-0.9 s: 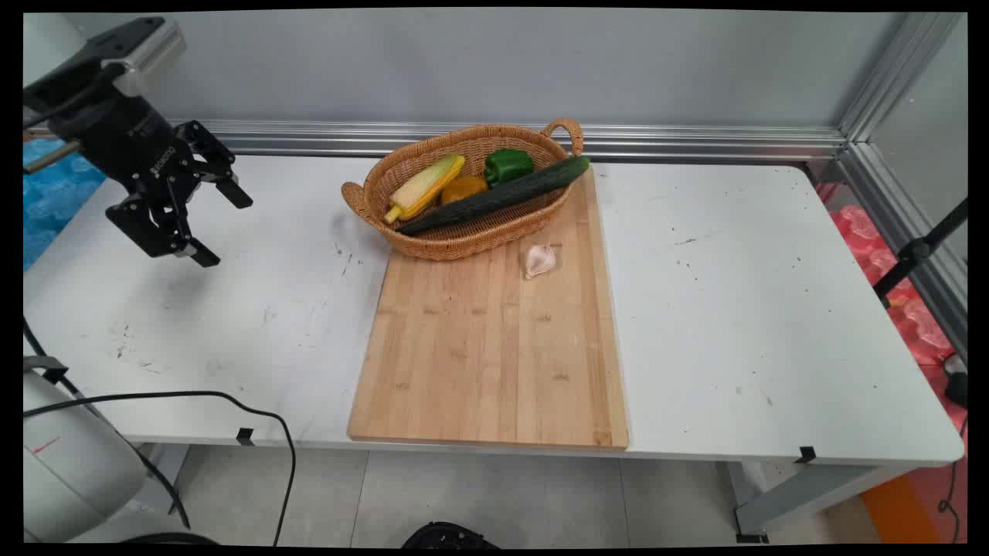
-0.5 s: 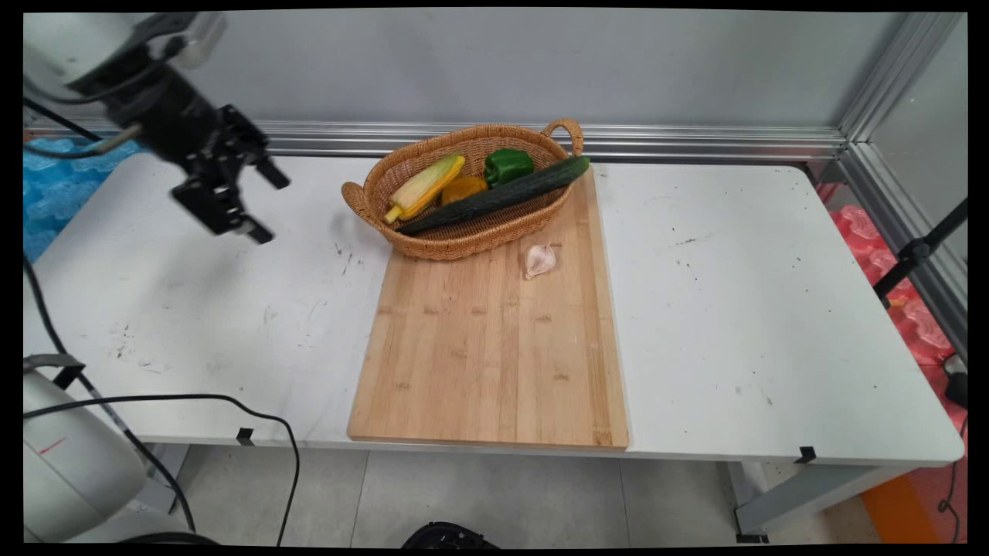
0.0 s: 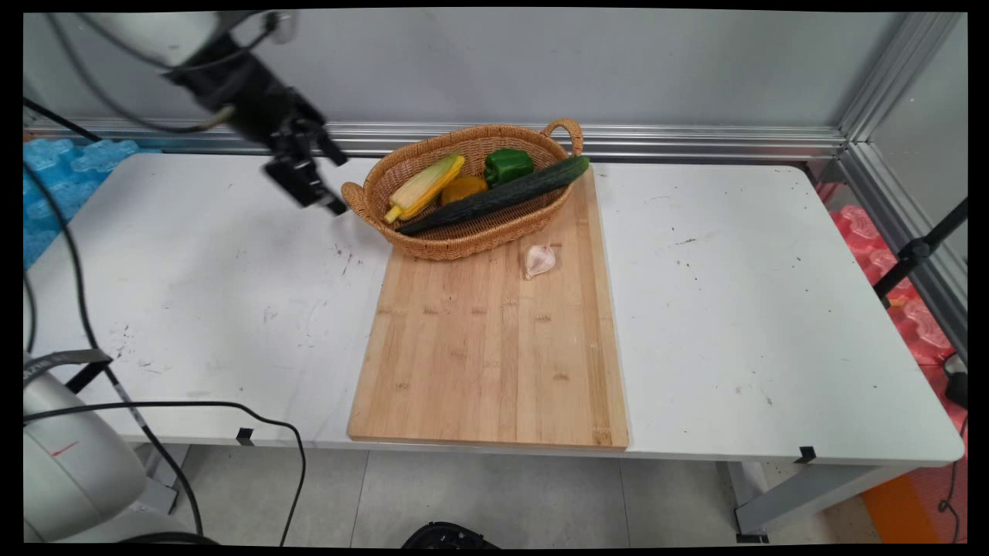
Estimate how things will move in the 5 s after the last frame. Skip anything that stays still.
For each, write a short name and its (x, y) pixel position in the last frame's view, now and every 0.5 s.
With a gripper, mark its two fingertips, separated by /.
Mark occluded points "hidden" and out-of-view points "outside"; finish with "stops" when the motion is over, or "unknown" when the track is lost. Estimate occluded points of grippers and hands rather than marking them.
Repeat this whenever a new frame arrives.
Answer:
long green cucumber: (498, 195) (498, 195) (498, 195) (498, 195) (498, 194) (501, 186) (513, 159) (522, 146) (502, 181) (486, 222) (478, 260)
black robot gripper: (342, 212)/(343, 161) (423, 191)/(413, 150) (473, 196)/(462, 158) (498, 207)/(490, 174) (513, 212)/(502, 183) (516, 197)/(506, 175) (529, 168)/(519, 146) (540, 156)/(530, 133) (520, 192)/(510, 168) (504, 233)/(496, 209) (497, 272)/(490, 248)

